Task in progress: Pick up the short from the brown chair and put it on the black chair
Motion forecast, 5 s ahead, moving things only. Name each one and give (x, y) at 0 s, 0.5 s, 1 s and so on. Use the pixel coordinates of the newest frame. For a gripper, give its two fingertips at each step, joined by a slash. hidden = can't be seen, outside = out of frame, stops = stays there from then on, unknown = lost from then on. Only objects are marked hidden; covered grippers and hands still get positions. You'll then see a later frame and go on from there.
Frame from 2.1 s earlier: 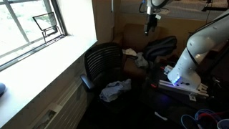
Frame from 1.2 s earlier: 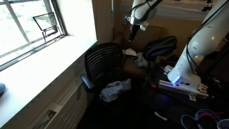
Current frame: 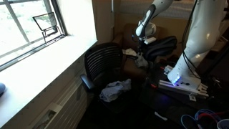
grey shorts: (141, 60) (141, 60) (141, 60) (141, 60) (141, 60) (141, 60) (141, 61) (141, 61) (141, 61) (140, 60) (137, 53)
gripper: (145, 52)/(140, 55) (148, 52)/(141, 54) (150, 54)/(143, 56) (146, 56)/(140, 56) (145, 58)/(139, 57) (142, 59)/(137, 57) (143, 60)/(138, 58) (143, 61)/(139, 60) (141, 61)/(139, 60) (138, 56)/(137, 56) (139, 45)/(139, 44)

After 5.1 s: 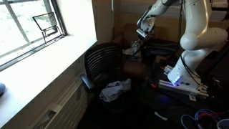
grey shorts: (136, 50) (136, 46) (136, 36) (136, 26) (137, 26) (135, 26) (125, 30) (116, 37) (111, 41) (104, 51) (108, 56)
gripper: (140, 42)/(140, 42) (141, 39)/(140, 38) (139, 21)/(139, 21) (139, 14)/(139, 14) (136, 17)/(136, 16) (141, 9)/(141, 9) (125, 17)/(125, 16) (115, 23)/(114, 23) (110, 23)/(109, 23) (105, 29)/(105, 29) (109, 38)/(108, 38)

